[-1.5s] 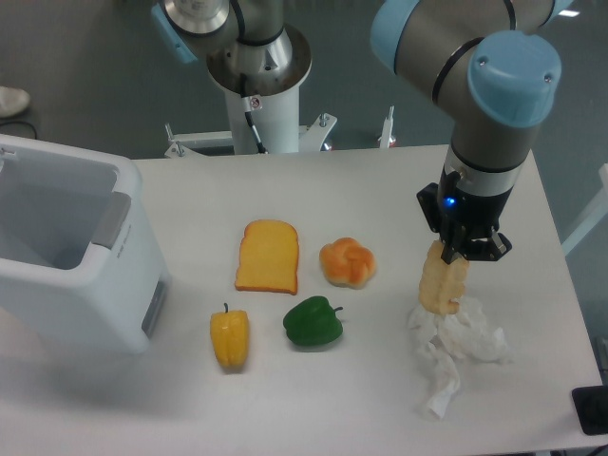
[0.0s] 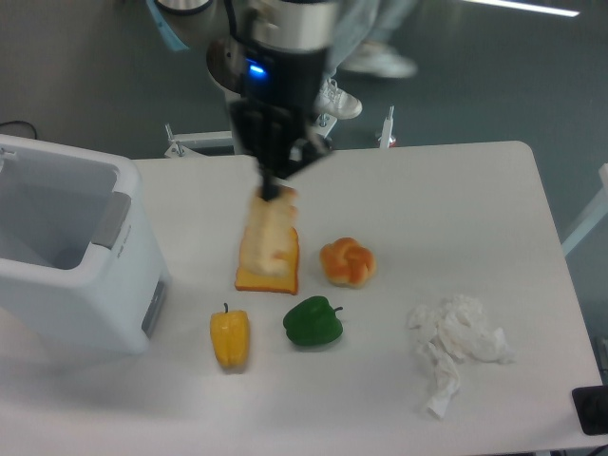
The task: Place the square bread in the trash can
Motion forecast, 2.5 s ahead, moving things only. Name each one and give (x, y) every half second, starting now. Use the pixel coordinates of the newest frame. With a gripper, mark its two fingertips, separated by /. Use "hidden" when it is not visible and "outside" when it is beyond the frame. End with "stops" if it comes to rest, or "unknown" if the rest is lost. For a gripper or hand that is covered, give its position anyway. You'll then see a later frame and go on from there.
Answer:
pale square bread piece: (269, 231) (149, 207) (95, 219) hidden hidden hidden
black two-finger gripper: (269, 199)/(266, 191) (139, 176)/(134, 167) (66, 192)/(56, 180) (74, 212)/(45, 187) (146, 233)/(87, 189) (305, 264)/(244, 222)

